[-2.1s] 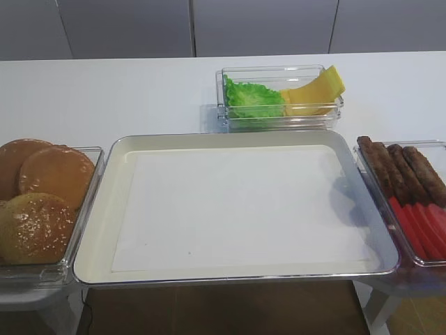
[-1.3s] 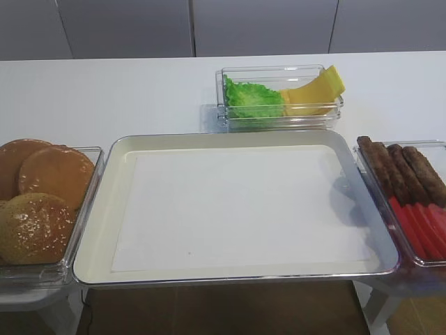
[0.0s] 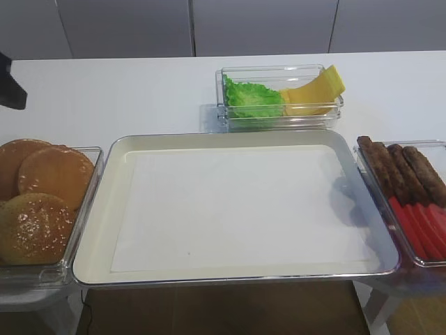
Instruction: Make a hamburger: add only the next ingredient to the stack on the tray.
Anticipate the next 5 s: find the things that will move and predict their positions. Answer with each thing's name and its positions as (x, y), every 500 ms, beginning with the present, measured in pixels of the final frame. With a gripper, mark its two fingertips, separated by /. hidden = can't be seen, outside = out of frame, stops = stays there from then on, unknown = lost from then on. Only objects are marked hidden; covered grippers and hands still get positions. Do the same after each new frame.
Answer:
bottom bun half: (22, 171) (22, 171) (22, 171) (22, 171) (22, 171) (22, 171) (22, 171) (23, 169) (24, 165) stops
robot's left gripper: outside/(20, 108) (10, 108)/(38, 107) outside/(20, 132) (9, 135)/(28, 137) (4, 131)/(25, 133) outside/(17, 152) (12, 159)/(29, 163) (17, 159)/(29, 162) (14, 143)/(30, 147) (16, 149)/(29, 152) (21, 150)/(26, 151)

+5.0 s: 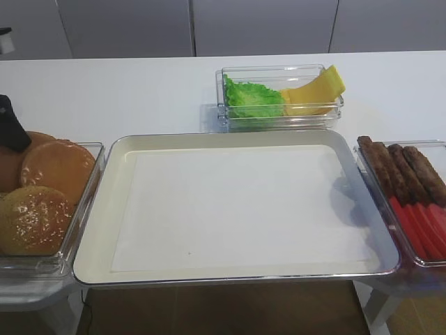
bottom bun half: (24, 163) (30, 143) (36, 123) (42, 103) (114, 121) (188, 140) (218, 158) (232, 174) (242, 187) (245, 193) (246, 198)
robot's left gripper: (20, 150)/(26, 151) (21, 143)/(26, 144) (5, 114)/(10, 116) (26, 84)/(30, 87) (117, 98)/(122, 103) (197, 123)/(202, 129) (237, 133)/(242, 141) (240, 155)/(244, 163) (248, 164)/(252, 172) (247, 166)/(255, 180) (244, 165)/(260, 191)

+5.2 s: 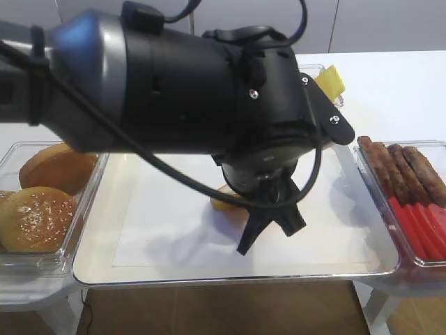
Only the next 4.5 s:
robot's left gripper: (243, 168)/(263, 198) (255, 168)/(279, 204) (227, 177)/(253, 209) (135, 123)/(164, 134) (26, 100)/(60, 103) outside outside outside outside outside

